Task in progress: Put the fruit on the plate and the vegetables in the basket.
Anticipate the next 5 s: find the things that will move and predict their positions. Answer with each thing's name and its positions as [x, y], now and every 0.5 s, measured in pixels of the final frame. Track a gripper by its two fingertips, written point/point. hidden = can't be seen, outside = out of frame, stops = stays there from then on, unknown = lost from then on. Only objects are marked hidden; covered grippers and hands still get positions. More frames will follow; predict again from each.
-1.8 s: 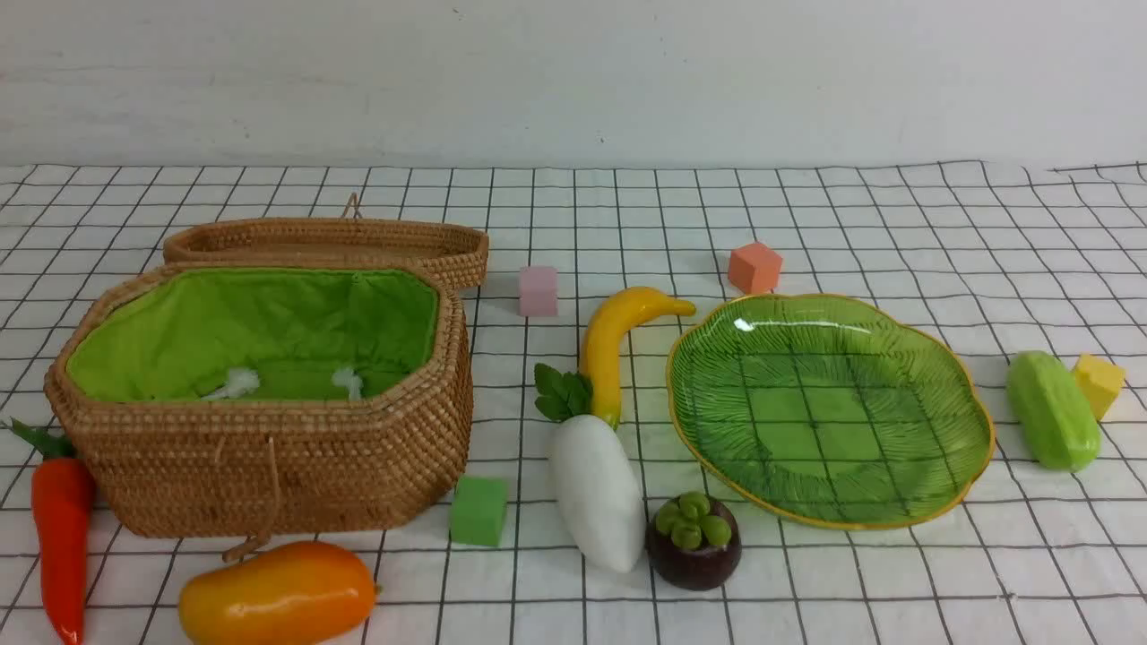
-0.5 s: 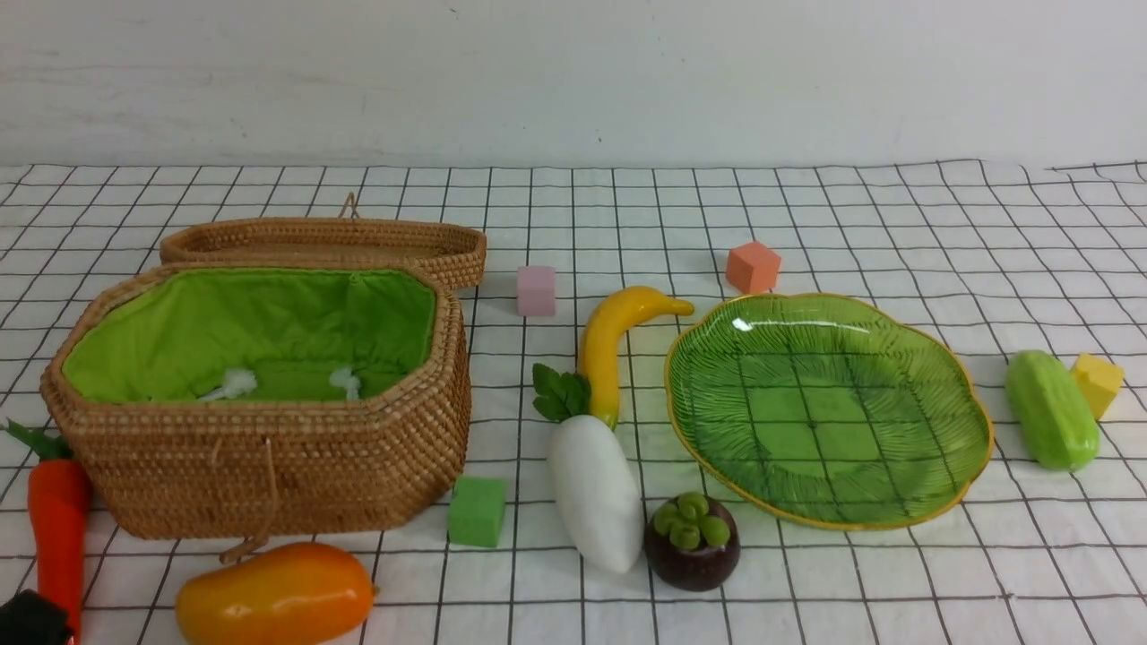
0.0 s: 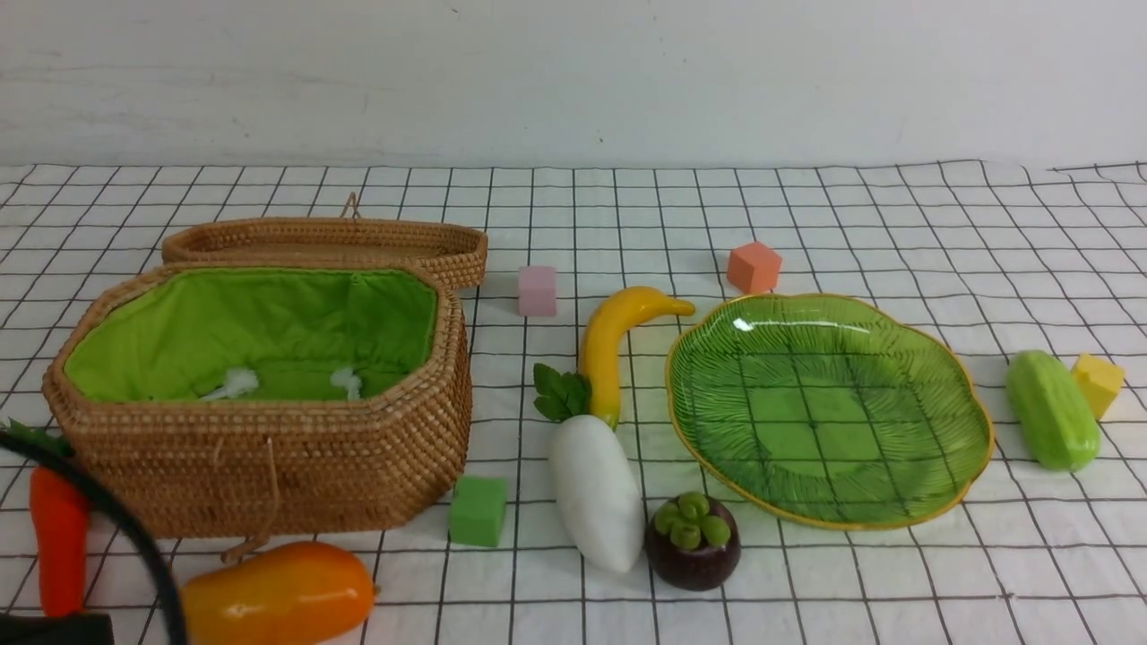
orange carrot: [61, 532] [61, 532] [61, 532] [61, 532] [61, 532] [61, 532] [64, 525] hidden hidden [265, 256] [242, 394]
robot's left gripper: outside outside [64, 611]/[65, 611] outside [24, 576]/[39, 571] [22, 594]/[98, 577] [60, 595]/[107, 581] [35, 613]/[81, 598] outside [161, 306]/[180, 348] [159, 281]/[182, 360]

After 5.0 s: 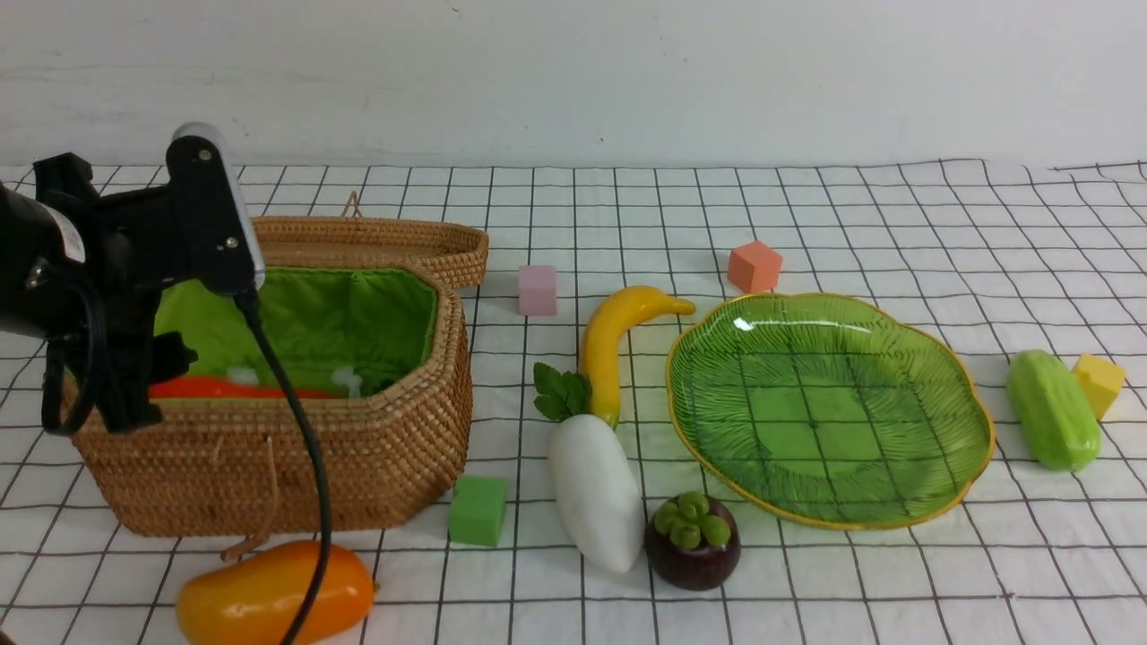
orange mango: [276, 595] [276, 595] [276, 595] [280, 597] [302, 607] [333, 603] [408, 547] [674, 449] [883, 401] [910, 424] [918, 435]
robot's left gripper: [159, 281]/[182, 360] [197, 392]/[223, 406] [228, 615]/outside [234, 566]/outside [246, 600]/outside [260, 638]/outside [344, 565]/[401, 633] [743, 378]/[804, 431] [796, 382]/[868, 445] [717, 363]/[719, 364] [592, 471]/[629, 478]

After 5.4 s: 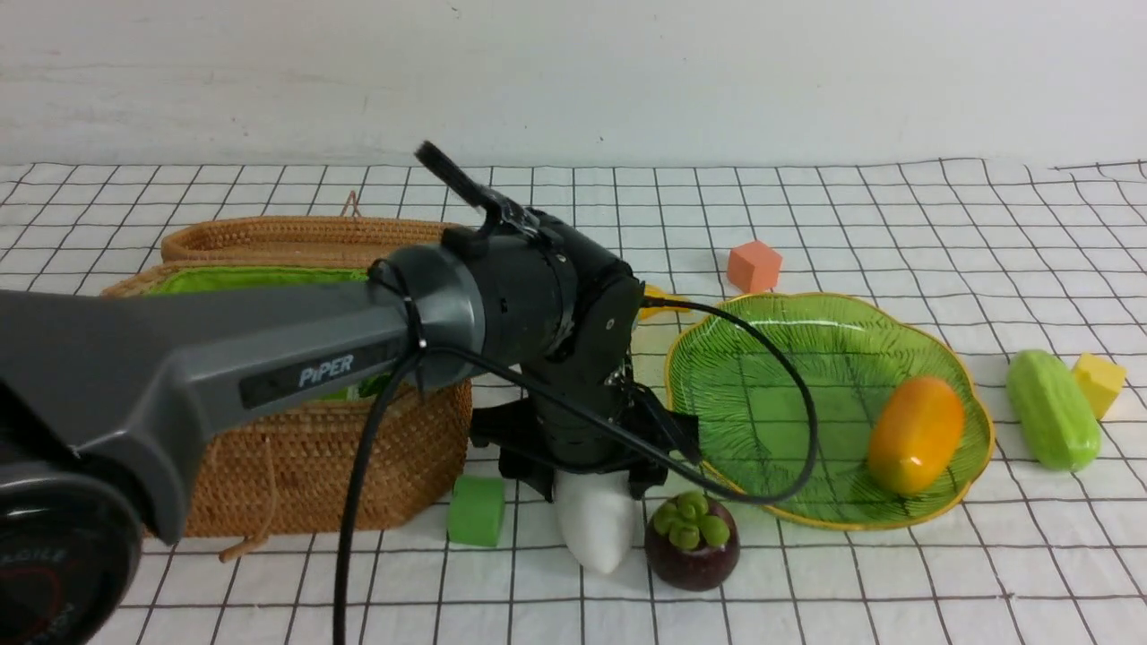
white radish: [590, 480] [520, 387] [450, 294] [379, 331] [308, 369] hidden hidden hidden hidden hidden [294, 376]
yellow banana: [617, 340] [623, 344] [629, 348] [629, 348] [629, 348] [626, 348] [623, 348] [620, 348] [677, 314] [806, 315] [785, 365]
robot's left gripper: [555, 482]/[634, 486] [530, 463]/[608, 467] [391, 262]/[439, 343] [185, 277]/[208, 350] [222, 279]/[276, 342] [571, 319]/[578, 321] [583, 318]/[641, 332] [587, 368]/[635, 379] [571, 252]/[611, 256] [773, 352]/[813, 368] [692, 299]/[775, 326]

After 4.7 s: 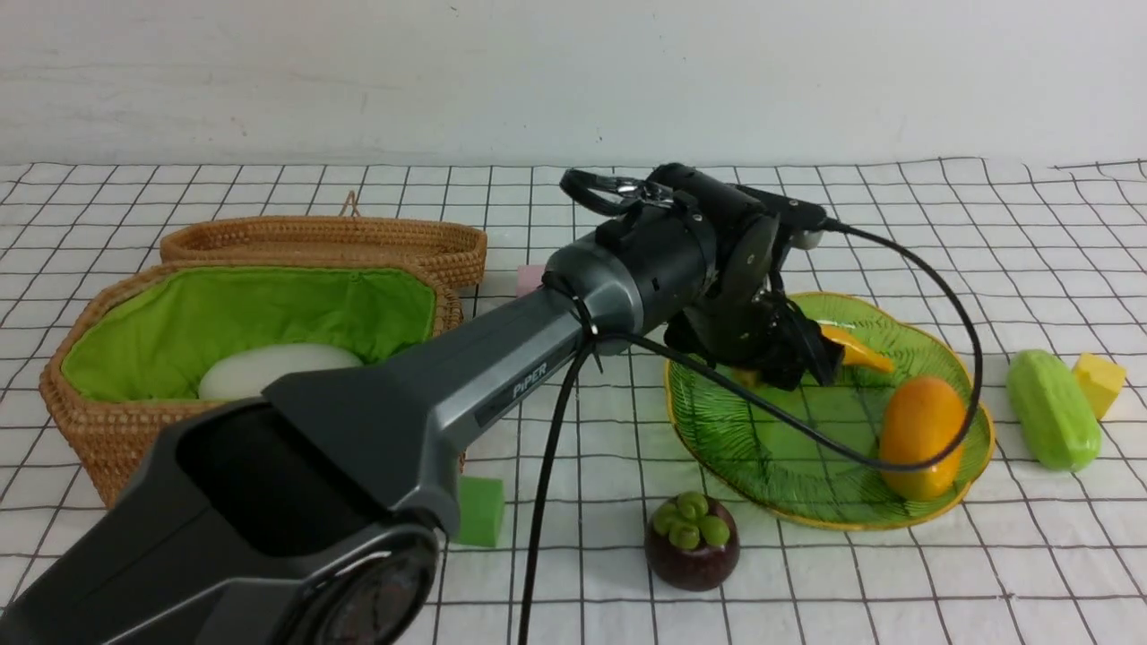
purple mangosteen: [692, 541] [692, 541] [692, 541] [749, 483] [807, 425] [827, 433] [814, 418] [825, 390] stops
robot's left gripper: [728, 352]/[792, 375] [676, 234]/[722, 254] [638, 482]/[675, 543] [680, 508]/[725, 579] [645, 465]/[700, 528] [812, 390]/[884, 442] [746, 256]/[799, 288] [395, 400]/[395, 400] outside outside outside
robot's right gripper: outside outside outside outside outside outside outside [1145, 382]/outside [1050, 382]/[1113, 389] [1027, 406]/[1088, 414] [994, 425]/[1061, 433]

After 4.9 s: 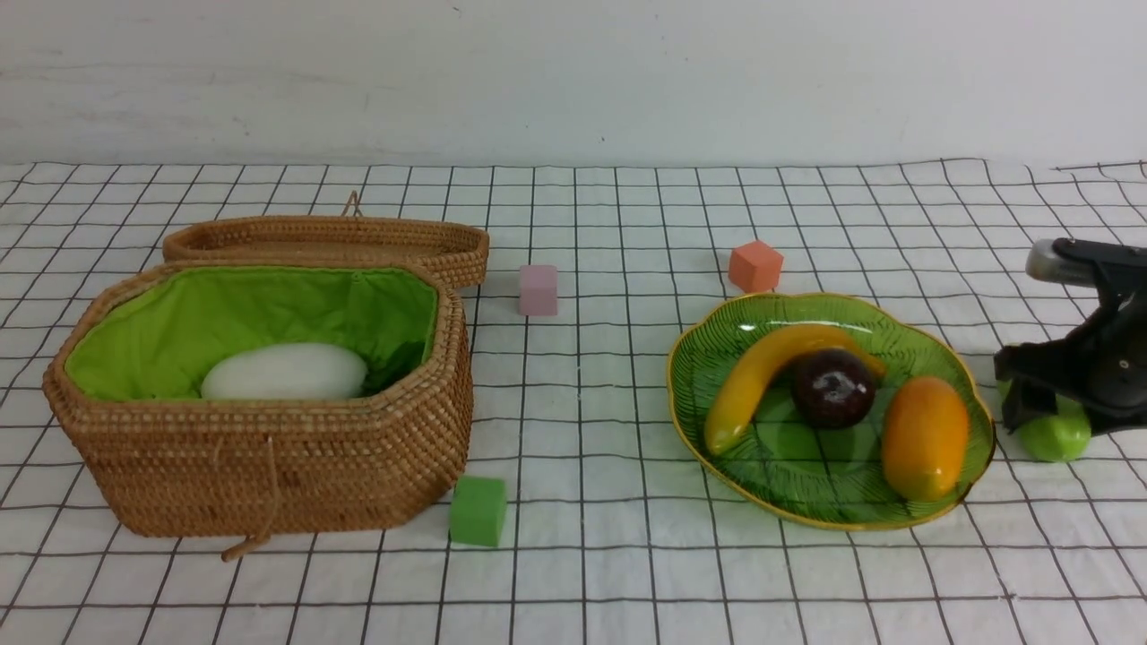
green gourd: [1043, 405] [1048, 405] [806, 220] [544, 310] [333, 382] stops
robot's right gripper: [998, 419]/[1065, 427] [1003, 425]/[1061, 432] [750, 258]/[802, 247] [263, 272]/[314, 227] [343, 251]/[404, 197] [856, 285]/[858, 284] [1142, 605]/outside outside outside outside outside

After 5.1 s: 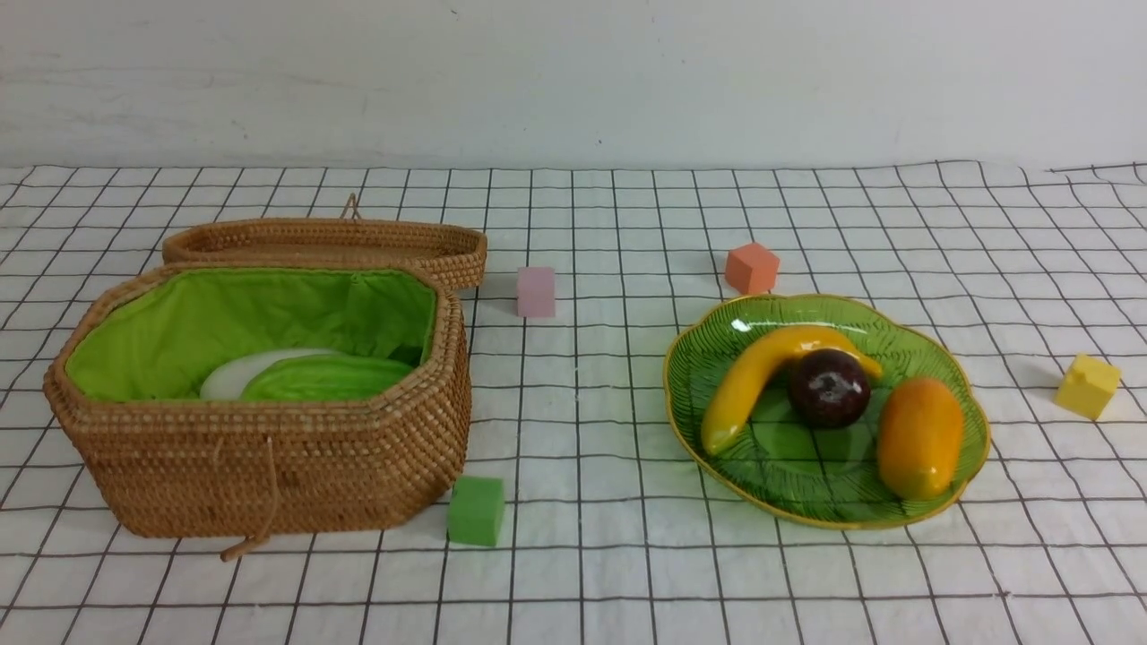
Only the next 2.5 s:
robot's left gripper: outside outside outside [14, 594]/[14, 594] outside outside

